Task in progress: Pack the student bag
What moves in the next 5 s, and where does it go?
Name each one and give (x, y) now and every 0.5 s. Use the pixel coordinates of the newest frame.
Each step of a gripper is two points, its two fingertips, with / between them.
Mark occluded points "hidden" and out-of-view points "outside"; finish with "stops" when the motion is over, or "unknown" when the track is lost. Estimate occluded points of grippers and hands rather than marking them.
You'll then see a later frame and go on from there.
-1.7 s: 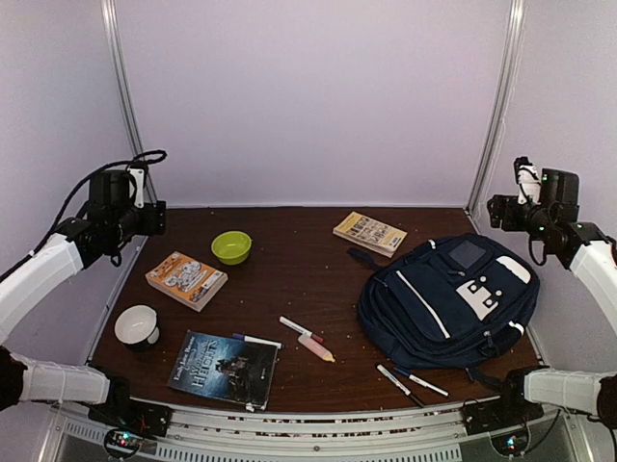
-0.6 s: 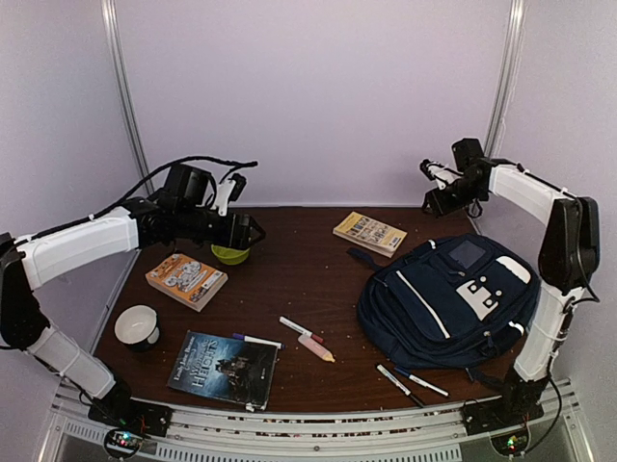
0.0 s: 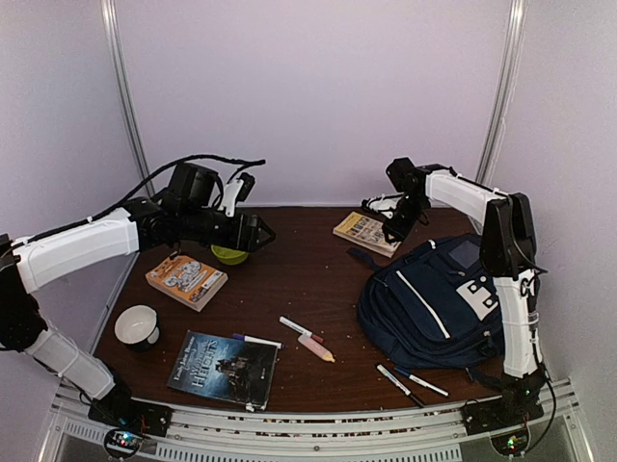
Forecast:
yellow paperback book: (369, 234) (369, 234) (369, 234) (365, 234) (351, 237) (332, 244) stops
robot's left gripper: (253, 235)/(275, 237) (254, 239)/(275, 242) (253, 240)/(275, 243) (253, 241)/(275, 245) (249, 243)/(272, 247) (233, 240)/(256, 245) (226, 247)/(250, 251) (229, 249)/(249, 252) (233, 255)/(253, 258) (233, 258)/(253, 261) (233, 260)/(252, 264)
robot's right gripper: (390, 240)/(394, 233) (391, 243)/(394, 237) (388, 250)/(389, 244) (387, 250)/(387, 250) (362, 252)/(362, 252) (327, 269)/(327, 269) (304, 289)/(307, 281) (345, 250)/(355, 241) (337, 262)/(347, 256) (342, 263)/(348, 260) (343, 268)/(346, 267)

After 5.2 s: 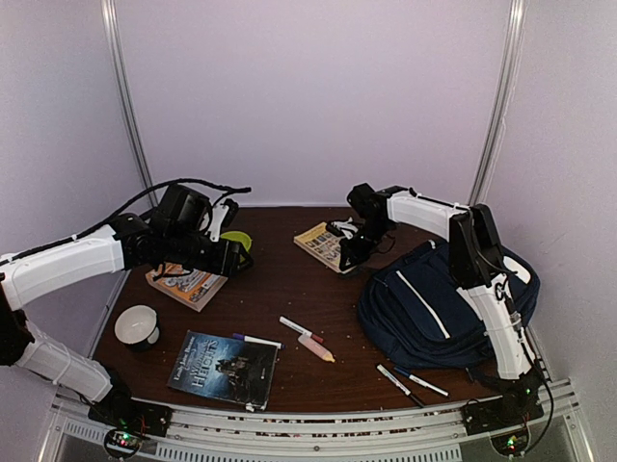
yellow paperback book: (332, 247) (331, 255) (331, 255) (331, 255) (329, 256) (305, 267) (281, 274) (279, 274) (279, 274) (279, 274) (271, 279)
robot's left gripper: (233, 260)/(252, 264) (231, 260)/(251, 264) (231, 260)/(251, 263) (238, 262)/(258, 265) (244, 253)/(264, 255) (243, 252)/(263, 254) (242, 264)/(262, 263) (251, 276)/(261, 276) (243, 278)/(253, 278) (253, 285)/(256, 285) (252, 287)/(252, 287)
robot's right gripper: (344, 268)/(344, 268) (308, 280)/(308, 280) (294, 285)/(302, 281) (346, 247)/(368, 246) (343, 246)/(370, 256) (314, 257)/(338, 271) (282, 287)/(304, 297) (327, 267)/(348, 270) (372, 250)/(391, 240) stops

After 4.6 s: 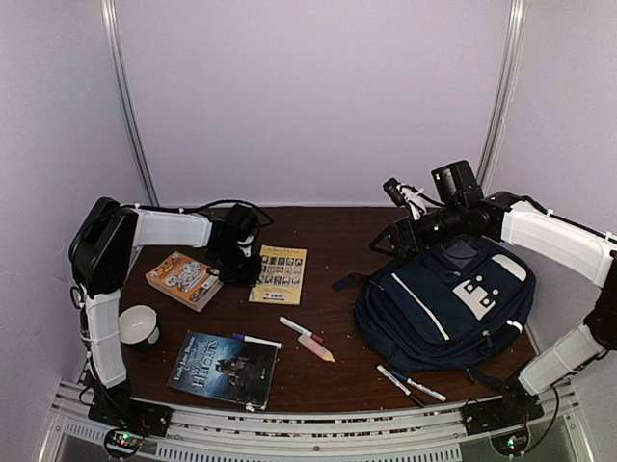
yellow paperback book: (279, 274) (269, 281) (259, 288) (251, 294) stops
navy backpack: (444, 303) (444, 303) (444, 303) (444, 303) (444, 303) (424, 295) (399, 283) (373, 272) stops
robot's left gripper: (254, 285)/(254, 285) (247, 289)/(247, 289) (226, 301)/(226, 301) (237, 270)/(249, 273) (318, 262)/(335, 265) (346, 290)/(362, 292) (324, 309)/(341, 313) (325, 321)/(341, 327) (337, 326)/(351, 335) (309, 273)/(323, 291) (287, 320)/(292, 337)
robot's right gripper: (371, 246)/(390, 236) (370, 248)/(389, 238) (381, 257)/(398, 241) (454, 287)/(473, 268) (509, 306)/(539, 289) (503, 322)/(525, 308) (457, 282)/(473, 265) (419, 255)/(435, 239) (417, 251)/(436, 235) (431, 245)/(448, 227) (421, 340)/(420, 313)

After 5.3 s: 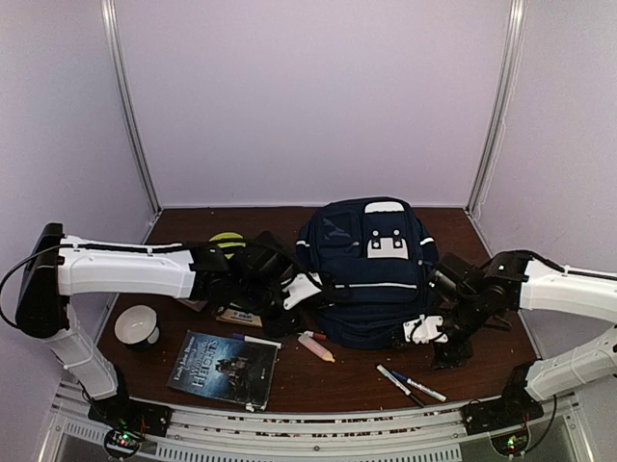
white marker with blue cap: (418, 386) (418, 386) (418, 386) (423, 378) (432, 364) (436, 355) (435, 353) (435, 344) (446, 338) (450, 334) (450, 333)
robot's left gripper: (300, 313)/(306, 330) (296, 305)/(304, 320) (292, 304)/(301, 318) (288, 307)/(297, 321) (287, 308)/(297, 322) (286, 310)/(295, 324) (286, 310)/(295, 324) (294, 292)/(304, 308) (341, 283)/(346, 300) (361, 291)/(363, 307) (367, 297)/(368, 306)
robot's right gripper: (430, 370)/(425, 343) (427, 387)/(420, 364) (422, 393)/(414, 370) (422, 381)/(417, 360) (436, 365)/(435, 348) (445, 356)/(445, 347) (442, 355)/(442, 351) (441, 346)/(441, 344) (454, 342)/(454, 340) stops

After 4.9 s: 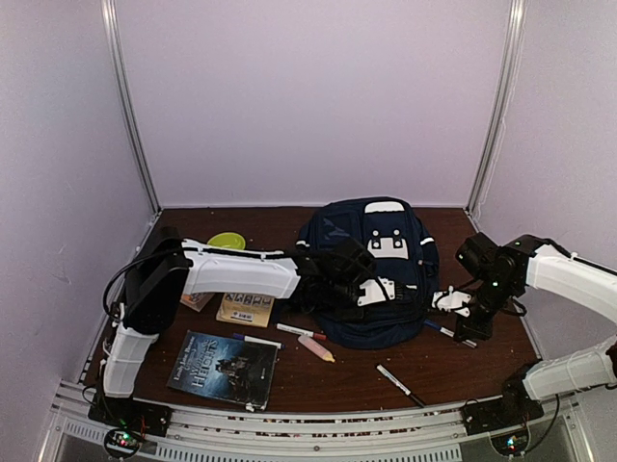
white marker with black cap: (400, 386) (400, 386) (400, 386) (400, 386) (400, 386) (400, 386) (400, 386) (400, 386) (403, 379) (406, 372) (408, 366)
robot's left gripper: (367, 298)/(368, 309) (368, 287)/(368, 287) (367, 265)/(367, 265) (367, 263)/(367, 264) (365, 256)/(365, 256) (366, 255)/(366, 256) (366, 263)/(366, 263) (366, 265)/(366, 266) stops
robot's right gripper: (456, 338)/(456, 336) (447, 319)/(447, 317) (410, 283)/(410, 281) (385, 276)/(385, 274) (379, 273)/(379, 258) (399, 283)/(401, 264) (414, 367)/(410, 351) (410, 393)/(402, 374) (407, 400)/(400, 380) (409, 383)/(404, 366) (412, 370)/(409, 355)

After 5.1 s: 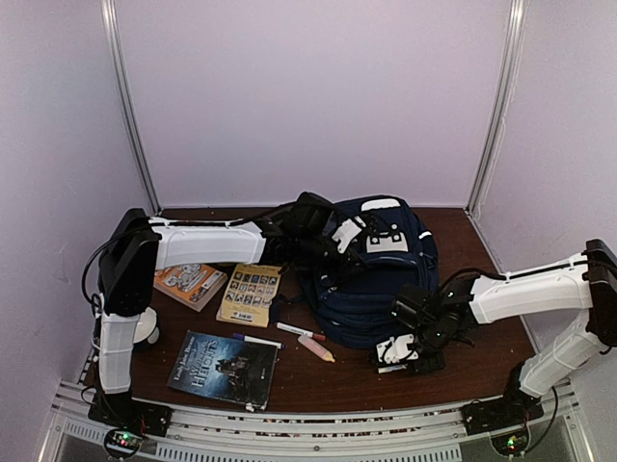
white marker with black cap: (408, 366) (408, 367) (408, 369) (411, 352) hidden hidden hidden hidden hidden hidden hidden
robot's left gripper: (366, 269)/(367, 270) (366, 269)/(367, 270) (366, 269)/(367, 270) (367, 267)/(368, 268) (369, 262)/(370, 263) (370, 260)/(371, 261) (367, 256)/(368, 257) (369, 253)/(370, 254) (368, 261)/(369, 261) (361, 255)/(362, 255) (354, 255)/(355, 256)
robot's right gripper: (411, 372)/(408, 358) (405, 374)/(402, 363) (403, 371)/(402, 368) (406, 356)/(406, 354) (404, 294)/(404, 292) (387, 274)/(387, 272) (373, 267)/(372, 264) (377, 269)/(376, 256) (379, 298)/(379, 283) (346, 355)/(343, 342) (325, 366)/(323, 354)

